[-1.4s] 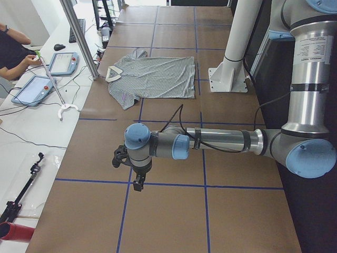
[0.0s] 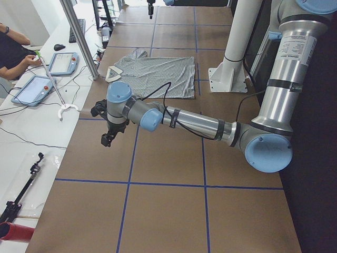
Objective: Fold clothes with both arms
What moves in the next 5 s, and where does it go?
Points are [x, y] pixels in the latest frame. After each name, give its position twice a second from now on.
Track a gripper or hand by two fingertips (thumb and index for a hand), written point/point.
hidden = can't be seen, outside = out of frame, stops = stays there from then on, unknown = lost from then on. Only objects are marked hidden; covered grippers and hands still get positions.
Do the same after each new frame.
human hand on the right: [37, 56]/[42, 61] [37, 56]/[42, 61] [37, 56]/[42, 61] [37, 56]/[42, 61] [37, 56]/[42, 61] [37, 56]/[42, 61] [37, 56]/[42, 61] [34, 53]/[38, 57] [25, 47]/[28, 47] [17, 40]/[19, 37] [13, 37]/[15, 33]
robot's left gripper: [108, 143]/[121, 131] [109, 130]/[119, 117] [111, 122]/[119, 110] [111, 119]/[119, 106] [111, 118]/[119, 105] [111, 117]/[119, 104] [111, 116]/[119, 104] [111, 116]/[119, 103] [111, 117]/[119, 104] [111, 116]/[119, 103] [114, 112]/[121, 100]
robot's right gripper: [150, 23]/[149, 19] [143, 38]/[143, 34] [137, 48]/[137, 43] [137, 52]/[137, 46] [138, 53]/[138, 47] [138, 52]/[138, 50] [136, 51]/[136, 51] [136, 51]/[136, 51] [133, 56]/[133, 56] [131, 63]/[131, 61] [129, 61]/[130, 55]

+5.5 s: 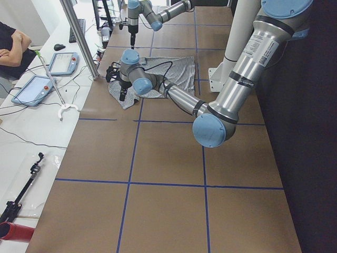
human hand on the right: [12, 37]/[14, 33] [13, 42]/[13, 42] [14, 46]/[12, 50] [15, 50]/[11, 57] [12, 44]/[10, 50] [10, 44]/[9, 49] [8, 49]/[8, 56] stops
human hand on the left: [2, 51]/[0, 56] [6, 48]/[7, 50] [11, 45]/[13, 44] [15, 42]/[19, 40] [17, 44]/[20, 48] [17, 46]/[21, 52] outside outside outside outside outside
robot's left gripper: [122, 100]/[125, 88] [123, 101]/[123, 90] [124, 107]/[125, 97] [124, 110]/[125, 101] [125, 110]/[125, 102] [125, 110]/[125, 104] [125, 106]/[125, 106] [125, 92]/[125, 92] [125, 84]/[125, 83] [128, 82]/[128, 82] [127, 80]/[127, 80]
robot's right gripper: [134, 49]/[135, 44] [145, 38]/[145, 34] stops

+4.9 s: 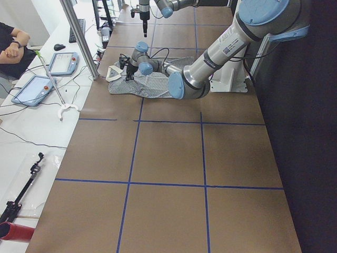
human hand on the right: [7, 50]/[8, 57] [5, 50]/[6, 57] [4, 51]/[5, 58] [3, 51]/[3, 58] [3, 51]/[1, 59] [3, 51]/[1, 59] [3, 51]/[1, 59] [3, 51]/[2, 59] outside outside outside
robot's left gripper: [127, 81]/[127, 81] [127, 81]/[127, 77] [134, 80]/[133, 70] [146, 80]/[146, 69] [151, 77]/[151, 66] [151, 76]/[151, 65] [151, 75]/[152, 64] [151, 75]/[152, 64] [152, 76]/[152, 66] [168, 88]/[165, 77] [191, 96]/[186, 87]
robot's right gripper: [146, 38]/[146, 33] [146, 38]/[146, 33] [149, 39]/[150, 34] [166, 45]/[167, 39] [182, 56]/[184, 51] [188, 60]/[190, 55] [190, 62]/[192, 56] [191, 61]/[192, 59] [192, 60]/[192, 60] [192, 58]/[192, 58] [191, 57]/[191, 57]

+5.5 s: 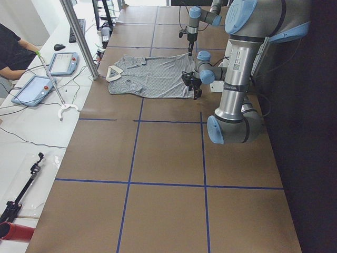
striped polo shirt: [152, 77] [152, 77] [152, 77] [152, 77] [154, 76] [160, 76] [165, 77] [162, 79] [159, 80] [155, 80] [152, 80]
robot's left gripper: [195, 101]/[190, 93] [194, 102]/[190, 94] [194, 100]/[191, 96] [193, 98]/[193, 98] [194, 92]/[194, 91] [206, 86]/[206, 86] [214, 85]/[214, 84] [196, 80]/[196, 80] [180, 85]/[180, 85] [160, 86]/[160, 86] [156, 85]/[156, 85]
robot's right gripper: [190, 57]/[190, 56] [190, 56]/[190, 56] [190, 56]/[190, 56] [190, 56]/[190, 56] [190, 55]/[190, 55] [197, 50]/[197, 50] [202, 47]/[202, 47] [187, 47]/[187, 47] [168, 48]/[168, 48] [156, 48]/[156, 48] [151, 46]/[151, 46]

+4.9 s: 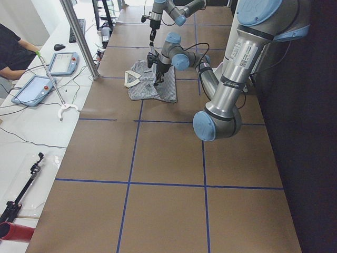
robot's left gripper: [156, 86]/[156, 85] [155, 85]/[155, 85] [150, 89]/[150, 88] [138, 96]/[138, 96] [133, 101]/[133, 101] [132, 98]/[132, 98] [133, 99]/[132, 95] [134, 98]/[133, 89] [136, 90]/[135, 80] [138, 89]/[137, 78] [138, 88]/[137, 77]
robot's right gripper: [152, 46]/[152, 46] [149, 44]/[149, 44] [144, 47]/[144, 47] [140, 51]/[141, 51] [138, 54]/[138, 54] [137, 55]/[137, 55] [136, 56]/[138, 55] [137, 56]/[140, 52] [151, 57]/[154, 53] [161, 62]/[164, 56] [165, 63]/[167, 58]

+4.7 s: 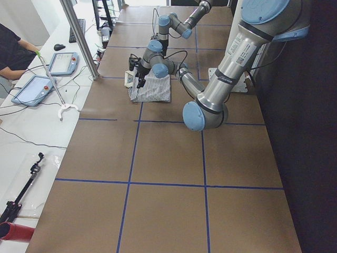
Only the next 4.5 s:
striped polo shirt: [150, 81] [152, 79] [153, 78] [156, 76] [170, 71] [178, 68] stops
robot's left gripper: [138, 88]/[137, 78] [138, 88]/[137, 77] [139, 87]/[138, 77] [141, 84]/[140, 74] [145, 82]/[144, 72] [151, 79]/[150, 69] [172, 83]/[167, 74] [186, 89]/[180, 81] [188, 91]/[182, 84] [187, 91]/[182, 85]
robot's right gripper: [164, 63]/[166, 57] [166, 64]/[167, 59] [167, 62]/[168, 62] [178, 56]/[178, 56] [199, 51]/[199, 51] [206, 52]/[206, 49] [192, 48]/[193, 44] [181, 42]/[183, 39] stops

